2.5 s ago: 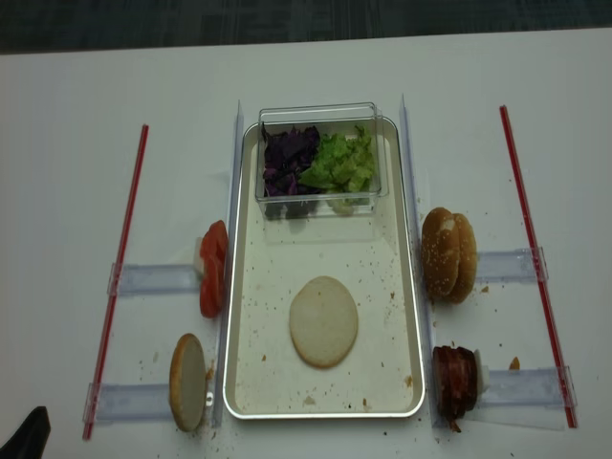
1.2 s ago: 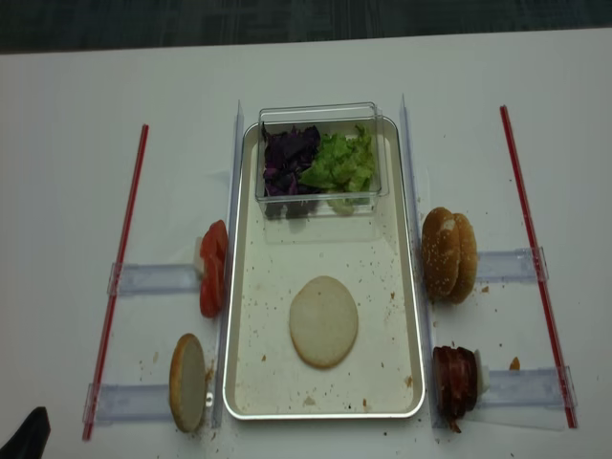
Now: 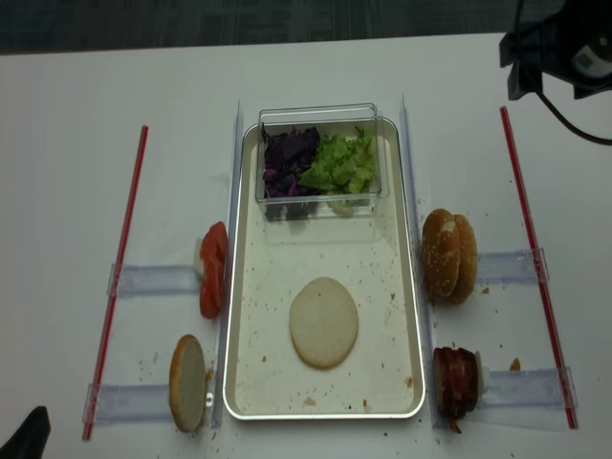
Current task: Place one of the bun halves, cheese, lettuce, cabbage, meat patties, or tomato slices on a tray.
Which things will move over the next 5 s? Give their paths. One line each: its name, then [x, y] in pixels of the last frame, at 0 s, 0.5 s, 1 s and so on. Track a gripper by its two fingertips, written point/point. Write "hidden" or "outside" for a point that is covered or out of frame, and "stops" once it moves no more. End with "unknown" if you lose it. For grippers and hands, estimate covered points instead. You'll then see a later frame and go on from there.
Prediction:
right gripper: [512, 99]/[577, 98] [479, 104]/[534, 101] [467, 111]/[514, 107] [435, 121]/[478, 113] [381, 131]/[422, 117] [334, 147]/[372, 127] [331, 158]/[369, 139] [333, 163]/[367, 145] [334, 169]/[366, 152] [337, 181]/[362, 167] [340, 180]/[359, 170]

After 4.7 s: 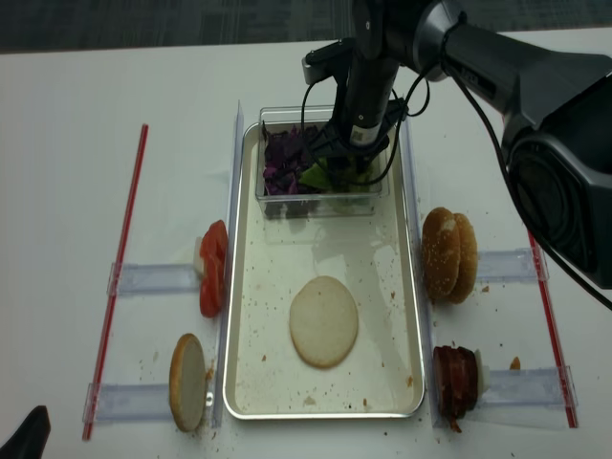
green lettuce leaf: [334, 169] [335, 166] [336, 162] [334, 149] [329, 128] [324, 109] [323, 104] [316, 73] [305, 113] [298, 196] [294, 275]
right gripper: [338, 186]/[361, 173] [341, 176]/[357, 167] [345, 166]/[353, 161] [344, 149]/[349, 146] [340, 129]/[345, 126] [336, 109]/[341, 106] [336, 104]/[341, 101] [331, 73]/[338, 70] [320, 109]/[327, 105] [310, 189]/[318, 185] [302, 266]/[310, 261]

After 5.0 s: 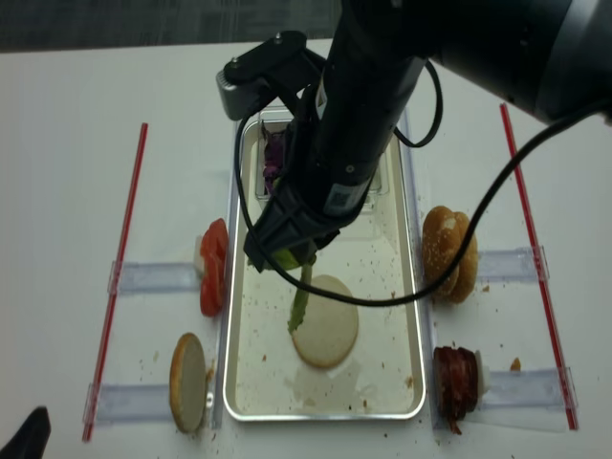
green lettuce leaf: [295, 274] [286, 285] [287, 282] [286, 274] [294, 282] [302, 300] [306, 316] [310, 322] [310, 322] [314, 329] [318, 333]
right gripper: [303, 265]/[311, 260] [294, 276]/[301, 272] [293, 272]/[301, 267] [291, 265]/[299, 260] [301, 273]/[309, 268] [312, 289]/[319, 285] [316, 302]/[323, 299] [319, 307]/[326, 303] [319, 307]/[326, 303] [324, 316]/[331, 313] [331, 323]/[337, 319]

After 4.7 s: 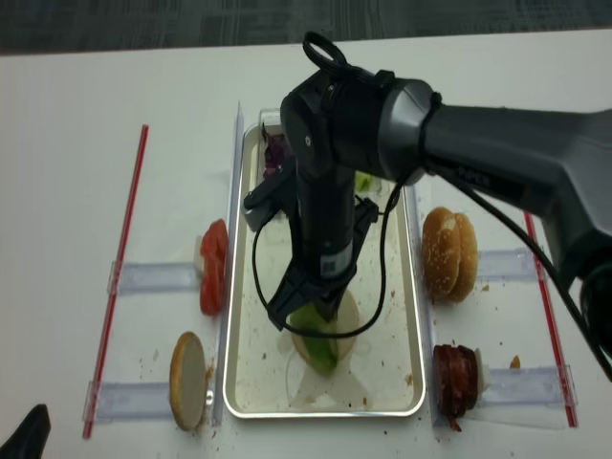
green lettuce leaf: [317, 333] [319, 333] [326, 331] [329, 328] stops
right gripper: [327, 321]/[334, 317] [333, 324]/[339, 320] [329, 327]/[347, 310] [321, 333]/[356, 294] [313, 333]/[360, 279] [296, 305]/[342, 250] [308, 277]/[354, 230] [378, 174]/[428, 148] [452, 132]/[509, 117] [480, 136]/[537, 125] [498, 157]/[555, 145]

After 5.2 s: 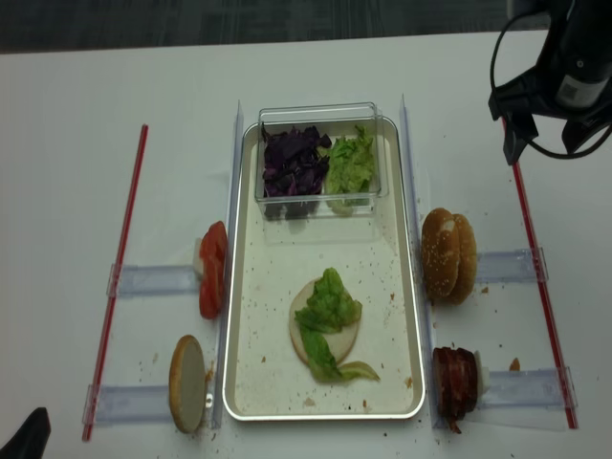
right gripper: [511, 164]/[570, 154] [542, 232]/[607, 221] [588, 325]/[610, 320] outside outside outside outside outside outside outside outside

